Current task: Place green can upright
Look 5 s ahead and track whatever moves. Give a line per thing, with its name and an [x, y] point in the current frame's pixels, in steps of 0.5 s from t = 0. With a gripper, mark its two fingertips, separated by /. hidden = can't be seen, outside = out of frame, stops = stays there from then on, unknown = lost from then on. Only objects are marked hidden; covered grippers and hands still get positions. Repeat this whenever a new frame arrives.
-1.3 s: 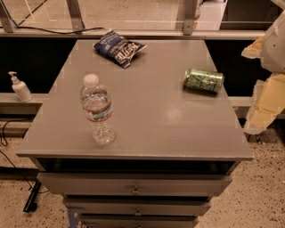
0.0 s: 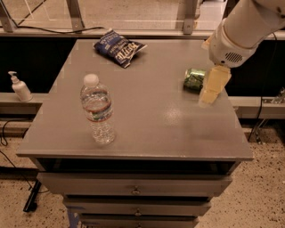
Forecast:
green soda can: [204, 81] [204, 81] [204, 81] [204, 79] [204, 74] [202, 74] [199, 77] [195, 81] [189, 85] [190, 91] [192, 99]
robot gripper with yellow fingers: [204, 105]/[204, 46] [197, 101]/[199, 49] [190, 98]/[194, 53] [194, 91]/[199, 62] [195, 81]/[199, 65] [192, 80]/[195, 64] [188, 80]/[191, 66] [185, 82]/[188, 69] [182, 85]/[185, 71] [185, 92]/[188, 77] [188, 102]/[191, 85]

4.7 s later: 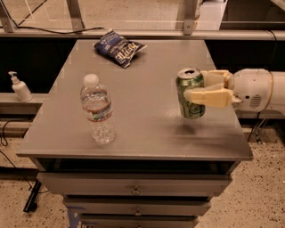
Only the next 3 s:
green soda can: [191, 93] [193, 101] [195, 106] [197, 108] [199, 110] stops
robot gripper with yellow fingers: [186, 95]/[189, 79] [189, 105]/[192, 88] [192, 110]/[194, 92] [194, 112]/[197, 94] [198, 121]/[202, 91] [210, 127]/[216, 79] [233, 118]/[244, 53]

